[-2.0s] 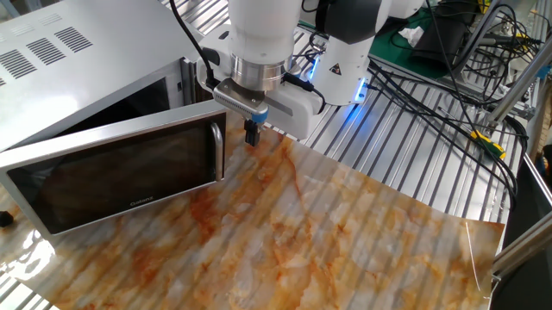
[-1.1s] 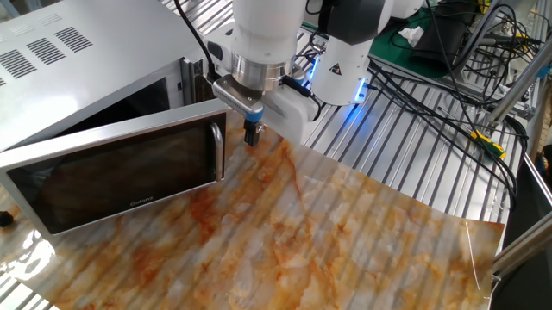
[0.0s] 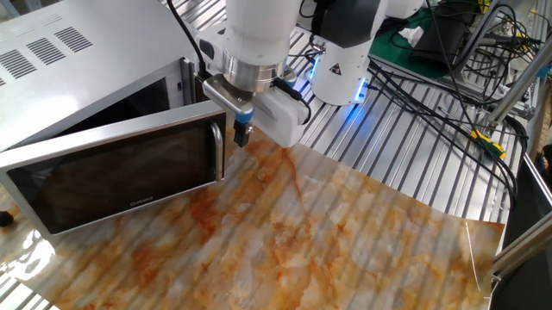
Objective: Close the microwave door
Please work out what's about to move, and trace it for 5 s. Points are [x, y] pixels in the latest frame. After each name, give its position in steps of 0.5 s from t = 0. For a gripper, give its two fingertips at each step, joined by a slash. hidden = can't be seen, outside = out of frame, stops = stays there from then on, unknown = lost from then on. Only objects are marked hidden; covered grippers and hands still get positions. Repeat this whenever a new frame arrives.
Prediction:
gripper: [241, 143]/[241, 143] [235, 140]/[235, 140] [235, 140]/[235, 140] [236, 140]/[236, 140] [236, 139]/[236, 139] [233, 137]/[233, 137] [225, 132]/[225, 132] [220, 125]/[220, 125] [218, 119]/[218, 119] [218, 113]/[218, 113] [216, 111]/[216, 111]

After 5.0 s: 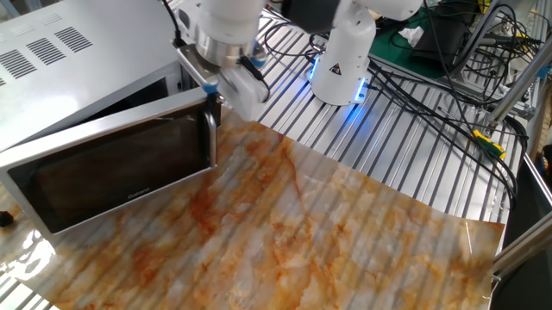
microwave door with dark glass: [115, 161] [113, 158] [113, 158] [113, 158] [113, 158] [112, 158] [111, 156] [110, 154] [108, 151] stops
gripper: [216, 111]/[216, 111] [203, 106]/[203, 106] [203, 107]/[203, 107] [202, 107]/[202, 107] [203, 106]/[203, 106] [202, 101]/[202, 101] [202, 99]/[202, 99] [203, 91]/[203, 91] [198, 84]/[198, 84] [191, 80]/[191, 80] [189, 80]/[189, 80]

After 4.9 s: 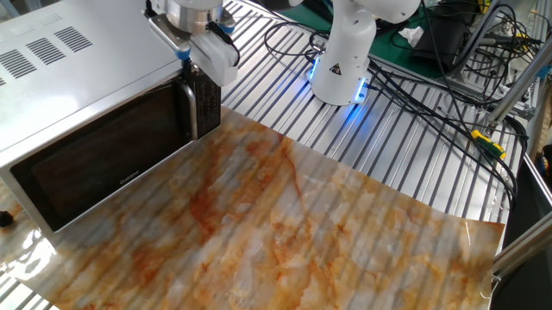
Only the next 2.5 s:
gripper: [189, 80]/[189, 80] [190, 80]/[190, 80] [195, 79]/[195, 79] [206, 86]/[206, 86] [221, 90]/[221, 90] [227, 86]/[227, 86]

